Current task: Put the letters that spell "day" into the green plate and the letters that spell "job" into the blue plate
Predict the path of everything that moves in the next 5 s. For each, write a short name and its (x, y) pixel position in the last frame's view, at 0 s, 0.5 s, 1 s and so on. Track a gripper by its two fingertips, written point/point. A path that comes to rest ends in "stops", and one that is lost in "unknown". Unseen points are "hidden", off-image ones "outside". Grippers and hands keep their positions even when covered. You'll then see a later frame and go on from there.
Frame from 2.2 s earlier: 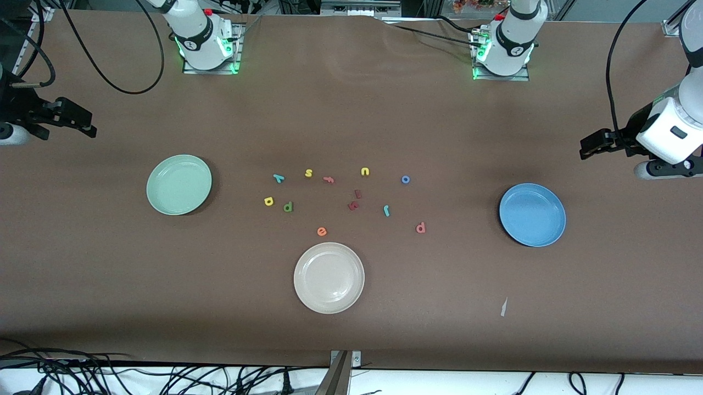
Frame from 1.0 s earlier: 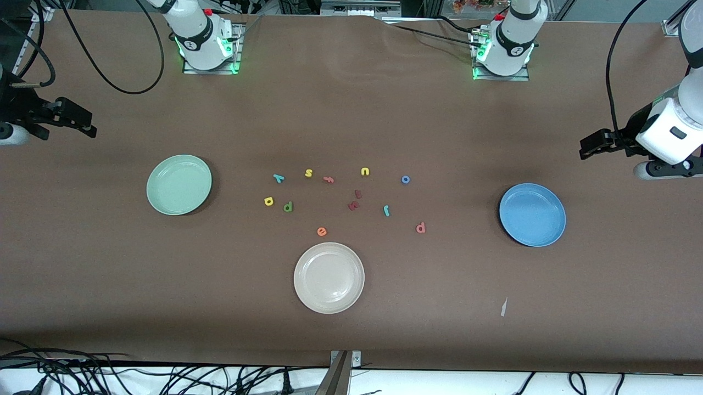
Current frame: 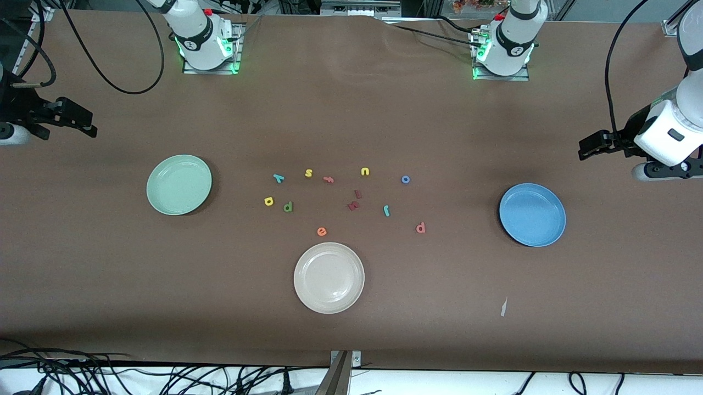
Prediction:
robot's left gripper: (581, 155)/(623, 153) (539, 165)/(579, 167) (443, 194)/(477, 191) (387, 211)/(415, 203) (376, 214)/(398, 206) (377, 212)/(387, 209) (390, 213)/(394, 211) (448, 208)/(453, 208) (501, 207)/(506, 207) (513, 201)/(518, 202) (498, 201)/(523, 204)
robot's right gripper: (51, 136)/(94, 134) (99, 139)/(139, 133) (177, 174)/(212, 167) (230, 197)/(261, 194) (249, 200)/(269, 198) (251, 201)/(271, 199) (255, 202)/(274, 200) (263, 201)/(271, 200) (254, 197)/(262, 196) (202, 180)/(211, 178) (171, 171)/(179, 168)

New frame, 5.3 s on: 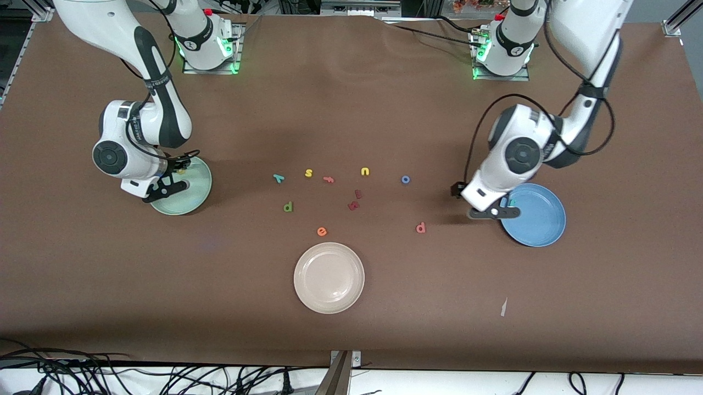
teal letter y: (279, 178) (279, 178) (279, 178) (279, 178) hidden hidden hidden hidden hidden hidden (196, 184)
blue letter o: (405, 179) hidden hidden hidden hidden hidden hidden hidden hidden hidden (522, 207)
robot's left gripper: (458, 195)/(488, 195) (407, 183)/(435, 181) (399, 180)/(422, 177) (394, 181)/(409, 178) (397, 181)/(405, 180) (411, 185)/(419, 183) (472, 201)/(481, 202) (527, 202)/(535, 206) (508, 203)/(532, 213) (441, 216)/(470, 217) (410, 227)/(436, 223)
robot's right gripper: (174, 170)/(183, 167) (170, 174)/(197, 166) (221, 182)/(249, 172) (258, 186)/(283, 174) (275, 181)/(285, 176) (276, 181)/(283, 177) (230, 182)/(237, 178) (186, 181)/(193, 177) (185, 186)/(199, 179) (204, 193)/(229, 184) (248, 199)/(274, 200)

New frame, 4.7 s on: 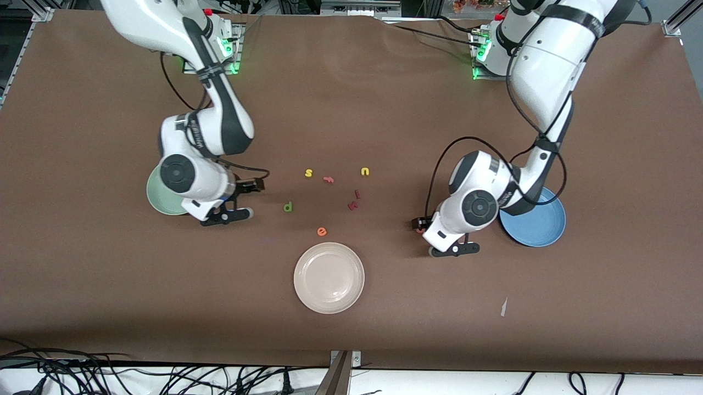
green letter d: (288, 206) hidden hidden hidden hidden hidden hidden (169, 187) hidden hidden hidden
red letter b: (421, 228) hidden hidden hidden hidden (520, 204) (520, 200) stops
robot's left gripper: (419, 224)/(448, 221) (410, 229)/(434, 224) (416, 230)/(425, 228) (457, 228)/(466, 228) (507, 209)/(516, 211) (529, 197)/(548, 202) (542, 196)/(574, 201) (568, 188)/(603, 190) (595, 168)/(636, 168) (604, 135)/(650, 137) (599, 137)/(645, 141)
robot's right gripper: (230, 194)/(257, 190) (259, 205)/(283, 211) (272, 206)/(294, 212) (282, 207)/(294, 210) (278, 206)/(286, 207) (221, 196)/(231, 195) (166, 186)/(174, 184) (164, 185)/(174, 183) (156, 191)/(182, 183) (149, 195)/(179, 186) (156, 188)/(190, 180)

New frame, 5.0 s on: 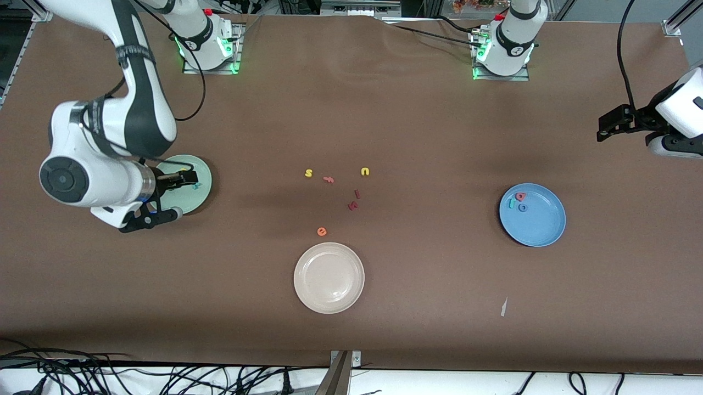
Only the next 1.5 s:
robot's right gripper: (158, 189)/(191, 181) (66, 166)/(109, 163) (26, 138)/(72, 139) (38, 139)/(82, 139)

